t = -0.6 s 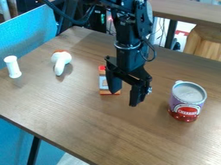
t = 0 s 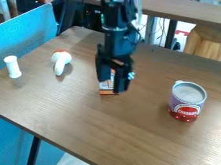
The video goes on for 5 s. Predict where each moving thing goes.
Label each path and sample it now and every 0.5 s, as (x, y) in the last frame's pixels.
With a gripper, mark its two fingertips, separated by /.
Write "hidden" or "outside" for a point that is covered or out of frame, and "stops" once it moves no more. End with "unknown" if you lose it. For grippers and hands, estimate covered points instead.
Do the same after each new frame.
orange cracker box: (110, 80) (110, 80) (110, 80) (110, 80) (110, 80) (108, 81) (101, 86) (91, 96) (82, 105) (75, 112) (75, 115)
black robot gripper: (103, 80)/(119, 92) (107, 68)/(120, 80) (110, 55)/(120, 69) (111, 57)/(120, 71) (112, 68)/(118, 80) (112, 76)/(117, 83) (107, 78)/(111, 86) (98, 88)/(102, 96) (89, 97)/(93, 106) (83, 105)/(86, 114) (80, 99)/(89, 113)

